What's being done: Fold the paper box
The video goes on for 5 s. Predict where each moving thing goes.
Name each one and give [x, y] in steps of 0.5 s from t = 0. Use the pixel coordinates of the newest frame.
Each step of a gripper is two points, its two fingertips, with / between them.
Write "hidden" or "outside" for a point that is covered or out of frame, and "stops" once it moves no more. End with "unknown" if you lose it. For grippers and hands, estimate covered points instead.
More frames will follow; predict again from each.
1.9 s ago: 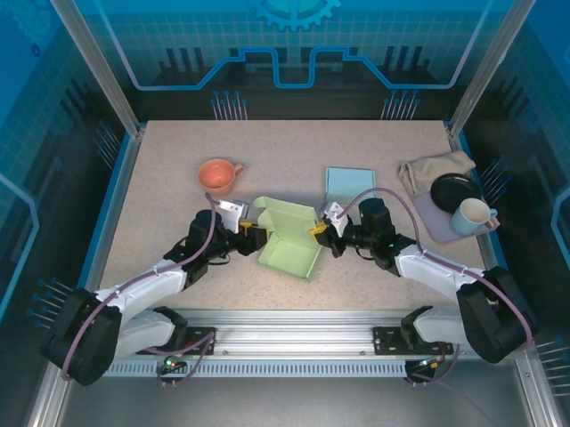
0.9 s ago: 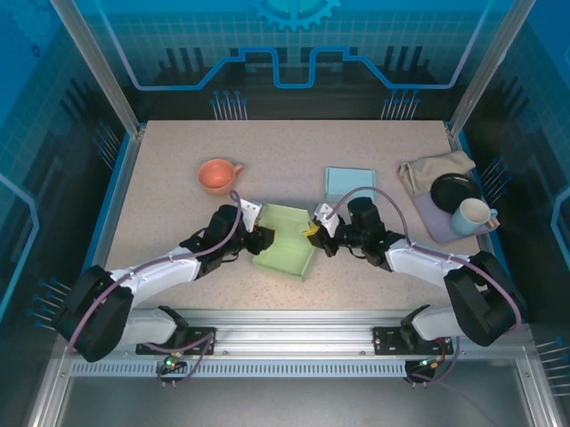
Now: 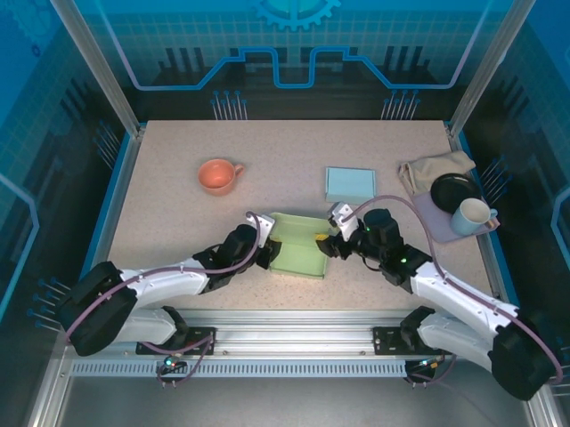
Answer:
robot's left gripper: [270, 237]/[278, 242] [271, 236]/[280, 241] [272, 239]/[280, 243] [275, 248]/[283, 249] [285, 241]/[293, 241] [265, 234]/[281, 237] [227, 220]/[257, 208] [248, 217]/[274, 201] [275, 229]/[294, 214] [284, 228]/[298, 217] [271, 236]/[287, 226]
robot's right gripper: [317, 235]/[328, 222] [329, 223]/[347, 212] [324, 211]/[342, 204] [325, 227]/[342, 220] [323, 229]/[338, 222] [327, 228]/[345, 219] [352, 214]/[373, 212] [355, 228]/[368, 230] [333, 231]/[345, 231] [331, 232]/[343, 232] [341, 225]/[356, 225]

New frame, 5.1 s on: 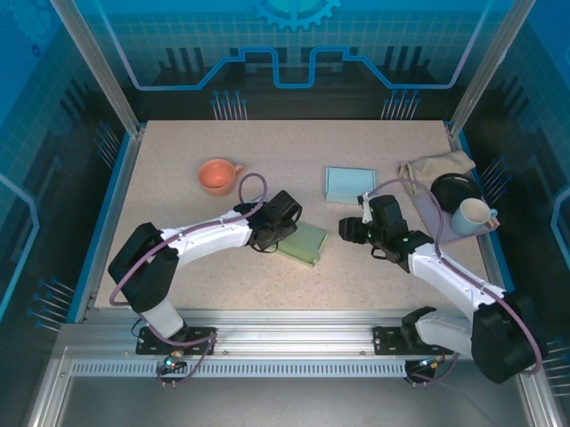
green paper box: [298, 240] [295, 242] [292, 243] [289, 240] stops
robot's left gripper: [268, 237]/[286, 226] [262, 240]/[284, 228] [256, 246]/[280, 232] [256, 245]/[281, 232] [254, 219]/[285, 215] [254, 222]/[282, 220] [258, 227]/[286, 224] [256, 232]/[285, 227] [256, 238]/[284, 226] [255, 241]/[282, 229] [257, 249]/[282, 233]
robot's right gripper: [342, 224]/[358, 224] [320, 237]/[337, 233] [314, 241]/[332, 236] [312, 236]/[328, 229] [308, 235]/[323, 226] [309, 233]/[324, 224] [308, 232]/[323, 223] stops

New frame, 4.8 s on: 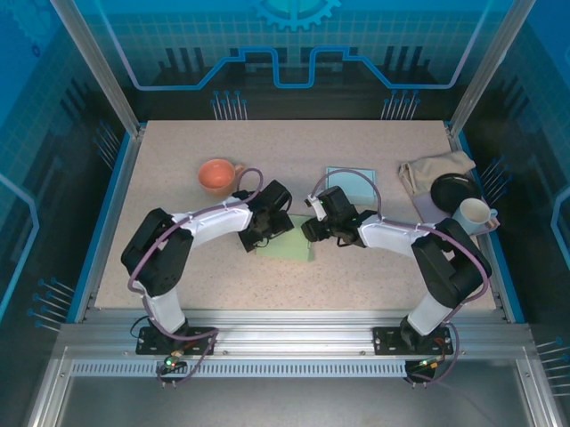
robot's right gripper: [307, 228]/[322, 220] [307, 228]/[322, 220] [308, 231]/[323, 223] [313, 246]/[329, 240] [306, 255]/[318, 253] [306, 256]/[316, 254] [307, 255]/[316, 252] [307, 255]/[316, 252] [305, 255]/[314, 251] [303, 253]/[313, 249] [307, 257]/[316, 252]

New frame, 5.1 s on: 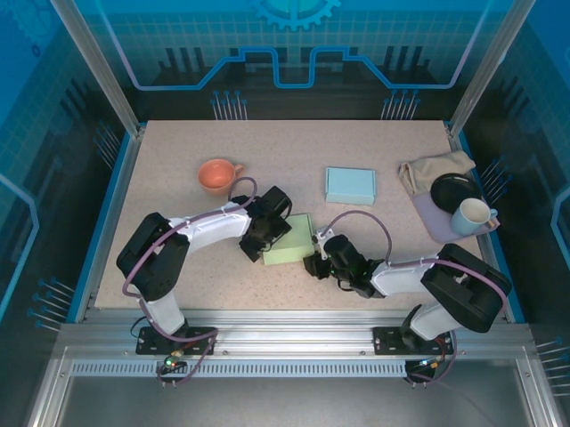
robot's right gripper: [307, 258]/[316, 253] [306, 258]/[315, 254] [308, 257]/[316, 253] [308, 258]/[317, 254] [306, 257]/[318, 252] [305, 256]/[317, 252] [305, 253]/[316, 248] [309, 249]/[320, 244] [314, 249]/[318, 248] [303, 245]/[306, 244] [314, 237]/[317, 237]

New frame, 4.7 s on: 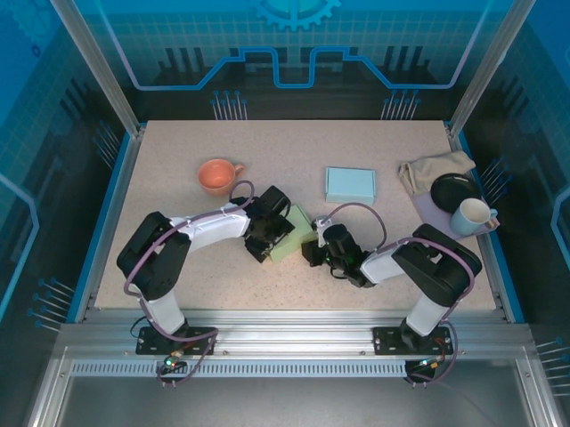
robot's left gripper: [267, 256]/[286, 236] [251, 248]/[276, 232] [273, 194]/[298, 198] [277, 205]/[299, 210] [286, 215]/[303, 217] [291, 215]/[308, 215] [272, 210]/[294, 207] [250, 230]/[272, 225] [266, 241]/[287, 236] [267, 248]/[288, 243] [271, 250]/[293, 246]
robot's right gripper: [303, 244]/[307, 243] [320, 237]/[324, 237] [325, 246]/[325, 246] [313, 250]/[313, 250] [312, 247]/[312, 247] [312, 247]/[312, 247] [322, 240]/[322, 240] [322, 262]/[322, 262] [303, 275]/[303, 275] stops

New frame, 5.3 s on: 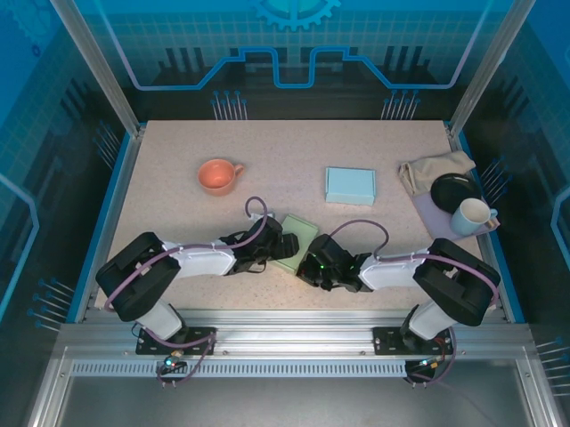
green paper box: [291, 245] [295, 245] [297, 243] [297, 243] [300, 241] [301, 225] [297, 209] [291, 195] stops
robot's left gripper: [272, 249]/[295, 246] [273, 248]/[295, 242] [273, 251]/[296, 246] [259, 252]/[283, 247] [276, 266]/[298, 262] [273, 239]/[292, 231] [273, 204]/[288, 194] [265, 192]/[284, 181] [236, 177]/[264, 170] [179, 209]/[211, 207] [174, 203]/[204, 200]
robot's right gripper: [299, 273]/[299, 273] [299, 273]/[299, 273] [310, 271]/[310, 271] [326, 251]/[336, 252] [310, 220]/[327, 213] [311, 213]/[327, 208] [308, 208]/[323, 207] [302, 195]/[317, 195] [324, 188]/[345, 186] [361, 207]/[393, 202] [371, 205]/[402, 202]

